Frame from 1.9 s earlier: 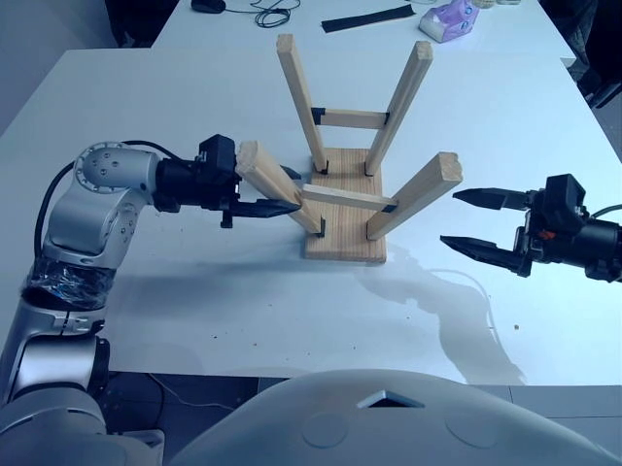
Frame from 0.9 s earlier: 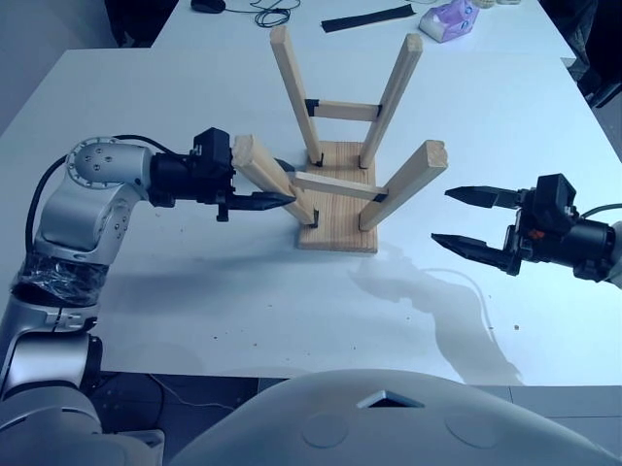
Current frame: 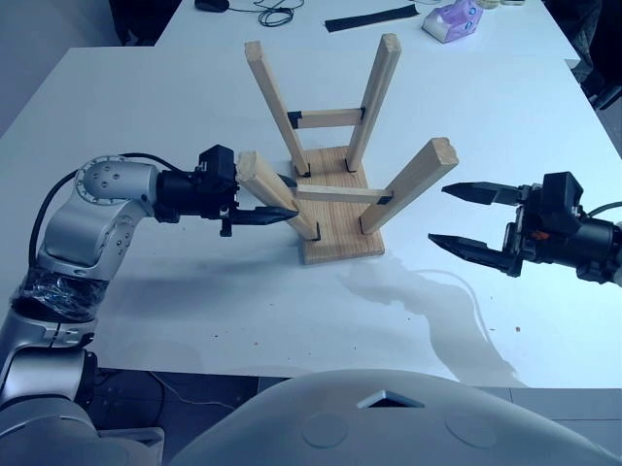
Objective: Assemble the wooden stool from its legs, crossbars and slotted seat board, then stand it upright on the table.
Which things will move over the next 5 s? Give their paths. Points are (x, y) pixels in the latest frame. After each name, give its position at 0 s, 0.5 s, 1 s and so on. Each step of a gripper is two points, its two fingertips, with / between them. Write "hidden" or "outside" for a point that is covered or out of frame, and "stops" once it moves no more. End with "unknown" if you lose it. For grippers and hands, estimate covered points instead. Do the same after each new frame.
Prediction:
wooden stool: (342, 161) (344, 161) (346, 161) (347, 160) (349, 160) (351, 161) (353, 163) (356, 165) (360, 166) (364, 166) (368, 165)
left gripper: (296, 184)/(298, 214) (298, 183)/(299, 213) (300, 183)/(302, 212) (302, 183)/(304, 212) (303, 185)/(306, 213) (305, 186)/(308, 214) (306, 188)/(309, 217) (308, 190)/(311, 219) (311, 190)/(314, 219) (315, 189)/(318, 218) (319, 188)/(321, 217)
right gripper: (441, 188)/(428, 236) (408, 184)/(399, 241) (355, 101)/(350, 152) (308, 68)/(309, 109) (302, 140)/(311, 167) (315, 162)/(326, 187) (324, 167)/(334, 191) (327, 170)/(338, 194) (331, 171)/(342, 194) (335, 172)/(346, 194) (339, 171)/(350, 193)

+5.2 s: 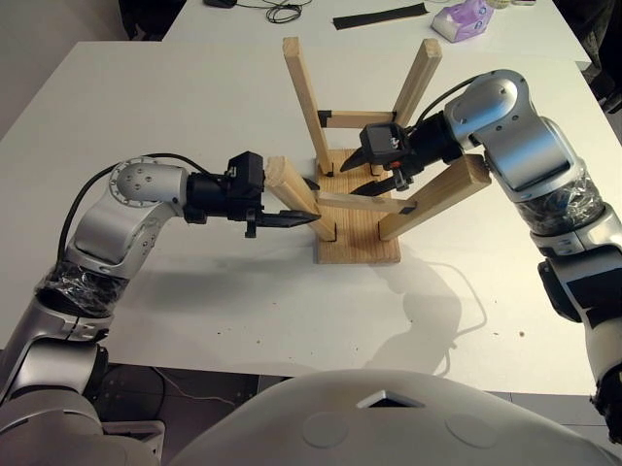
wooden stool: (368, 165) (369, 165) (373, 163) (372, 161) (370, 162) (369, 162) (371, 163) (369, 154) (366, 142) stops
left gripper: (320, 187)/(322, 217) (321, 187)/(323, 216) (325, 184)/(326, 213) (324, 184)/(326, 212) (322, 187)/(326, 216) (322, 188)/(325, 217) (322, 189)/(326, 219) (328, 182)/(333, 211) (334, 174)/(341, 201) (336, 171)/(344, 198) (337, 168)/(345, 196)
right gripper: (340, 171)/(351, 192) (341, 171)/(352, 192) (342, 167)/(352, 189) (336, 161)/(343, 186) (331, 154)/(338, 182) (329, 148)/(336, 176) (331, 161)/(338, 189) (319, 141)/(326, 169) (303, 110)/(309, 141) (307, 121)/(315, 149) (316, 134)/(325, 160)

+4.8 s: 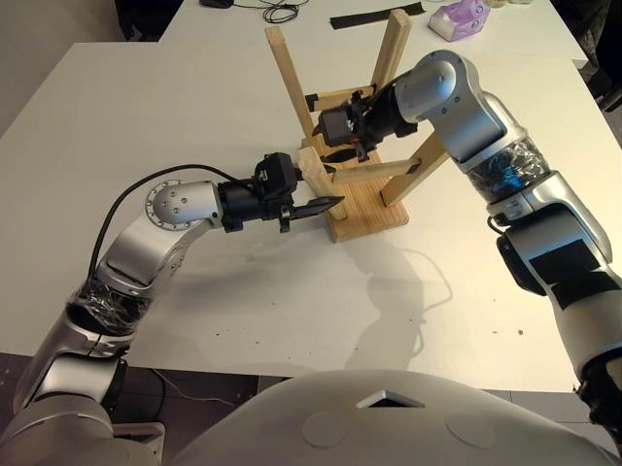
wooden stool: (364, 139) (366, 136) (368, 132) (365, 133) (359, 136) (353, 139) (354, 151) (355, 163) (356, 173) (362, 172) (370, 173)
left gripper: (336, 170)/(345, 198) (337, 166)/(346, 194) (338, 162)/(347, 189) (332, 164)/(340, 192) (321, 170)/(328, 199) (311, 176)/(316, 206) (310, 188)/(313, 219) (308, 201)/(310, 231) (308, 211)/(309, 242) (313, 208)/(313, 238) (320, 205)/(320, 235)
right gripper: (312, 134)/(322, 160) (321, 135)/(330, 161) (330, 136)/(339, 161) (368, 123)/(372, 147) (427, 101)/(422, 124) (485, 79)/(472, 101) (434, 88)/(427, 113) (383, 97)/(381, 125) (333, 122)/(336, 144) (337, 167)/(342, 183) (342, 197)/(349, 209)

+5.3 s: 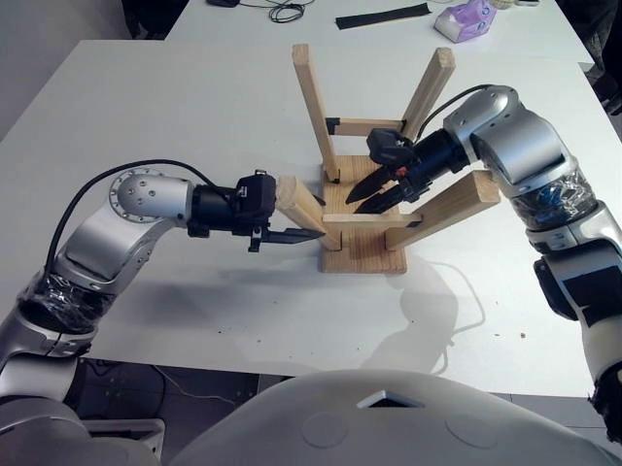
wooden stool: (377, 175) (388, 174) (385, 167) (382, 160) (379, 154) (379, 152) (383, 146) (385, 143) (384, 142) (381, 142) (376, 151)
left gripper: (326, 204)/(326, 234) (335, 202)/(334, 231) (336, 196)/(337, 225) (337, 190)/(340, 219) (338, 185)/(342, 215) (338, 181)/(341, 210) (340, 173)/(342, 201) (322, 184)/(326, 213) (291, 208)/(296, 238) (281, 199)/(293, 227) (295, 204)/(310, 234)
right gripper: (345, 203)/(354, 214) (353, 201)/(361, 212) (360, 145)/(360, 159) (368, 89)/(360, 106) (368, 72)/(356, 87) (352, 155)/(346, 161) (346, 173)/(341, 178) (365, 153)/(354, 163) (399, 121)/(380, 141) (476, 172)/(455, 187) (456, 201)/(438, 216)

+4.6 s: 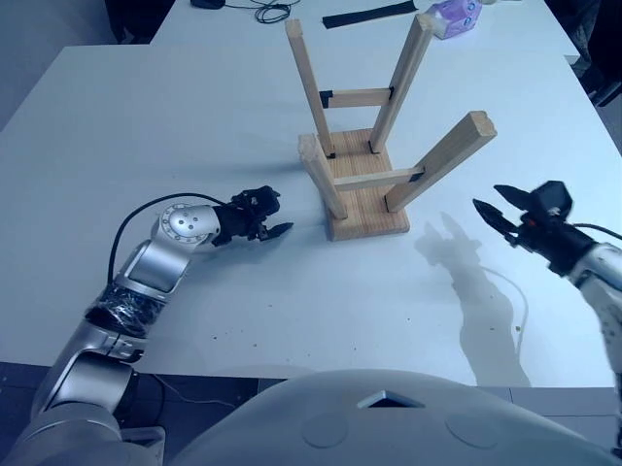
wooden stool: (380, 142) (375, 153) (370, 164) (366, 173) (366, 173) (367, 172) (369, 169) (365, 167) stops
left gripper: (280, 195)/(294, 223) (299, 206)/(314, 237) (294, 202)/(311, 235) (251, 172)/(277, 201) (229, 143)/(273, 165) (235, 127)/(285, 151) (263, 141)/(308, 166) (263, 145)/(305, 173) (263, 149)/(302, 180) (239, 58)/(283, 71) (262, 0)/(326, 0)
right gripper: (494, 186)/(472, 199) (447, 205)/(430, 220) (441, 207)/(421, 225) (493, 184)/(460, 201) (514, 165)/(472, 173) (515, 155)/(469, 157) (488, 153)/(445, 157) (478, 158)/(436, 163) (467, 163)/(428, 170) (492, 169)/(451, 179) (479, 165)/(440, 179)

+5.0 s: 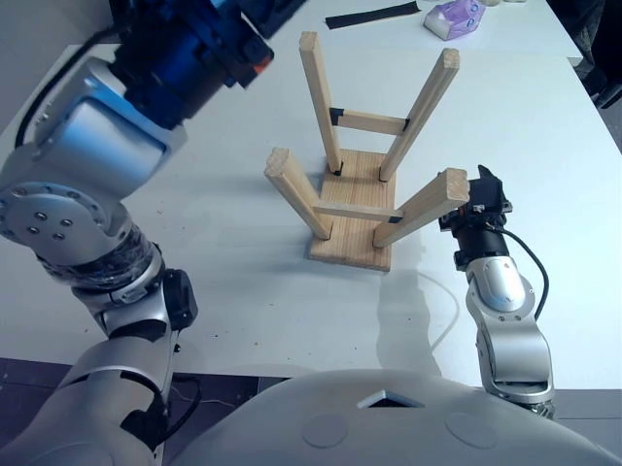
wooden stool: (362, 165) (360, 162) (359, 159) (370, 168) (384, 179) (355, 187) (331, 191) stops
left gripper: (262, 0)/(326, 0) (238, 0)/(301, 0) (214, 0)/(277, 0) (261, 79)/(301, 94) (337, 178)/(355, 211) (353, 192)/(370, 231) (334, 222)/(348, 264) (244, 224)/(259, 255) (235, 225)/(249, 253) (248, 228)/(259, 257) (259, 238)/(271, 267)
right gripper: (479, 165)/(440, 179) (477, 173)/(438, 190) (475, 181)/(435, 201) (436, 227)/(411, 251) (396, 273)/(384, 302) (413, 238)/(399, 265) (434, 224)/(415, 249) (423, 258)/(405, 285) (410, 265)/(394, 293) (399, 264)/(383, 292) (397, 261)/(379, 285)

